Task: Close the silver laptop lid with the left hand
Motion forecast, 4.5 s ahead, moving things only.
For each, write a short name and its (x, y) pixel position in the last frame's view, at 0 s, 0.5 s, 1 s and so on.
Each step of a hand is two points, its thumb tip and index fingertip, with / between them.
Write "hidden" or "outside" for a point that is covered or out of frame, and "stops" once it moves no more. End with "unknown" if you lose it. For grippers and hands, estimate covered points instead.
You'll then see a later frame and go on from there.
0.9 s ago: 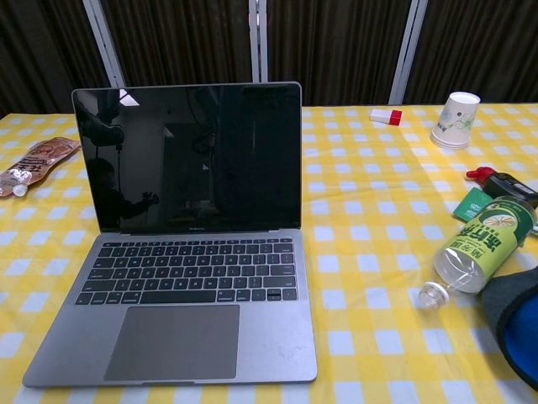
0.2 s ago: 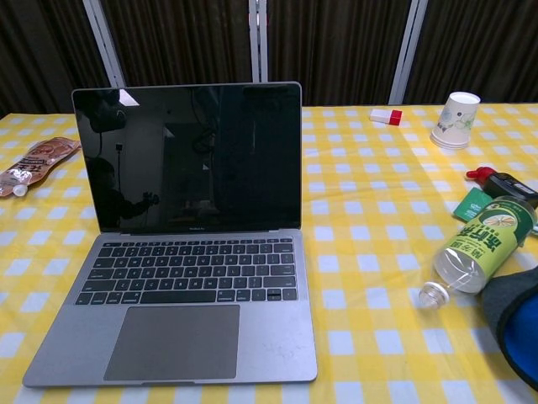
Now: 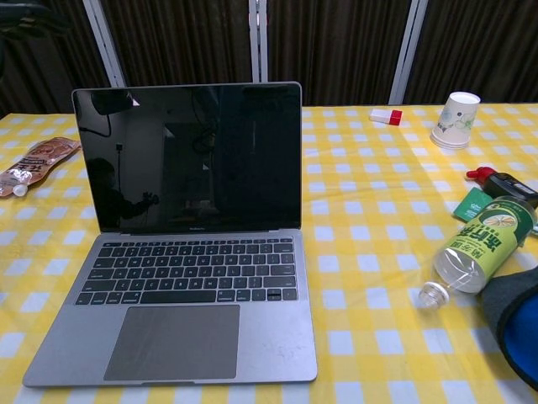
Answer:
silver laptop: (183, 237) (183, 237) (183, 237) (182, 238) (177, 260) (179, 303) (176, 312) (178, 314) stops
left robot hand: (13, 36)/(70, 28) (133, 45)/(183, 42) (147, 76)/(188, 85) (128, 61)/(176, 91) (119, 105)/(176, 139) (114, 167)/(174, 216) (119, 240)/(176, 285) (132, 299)/(182, 338) (138, 281)/(189, 319) (30, 125)/(83, 120)

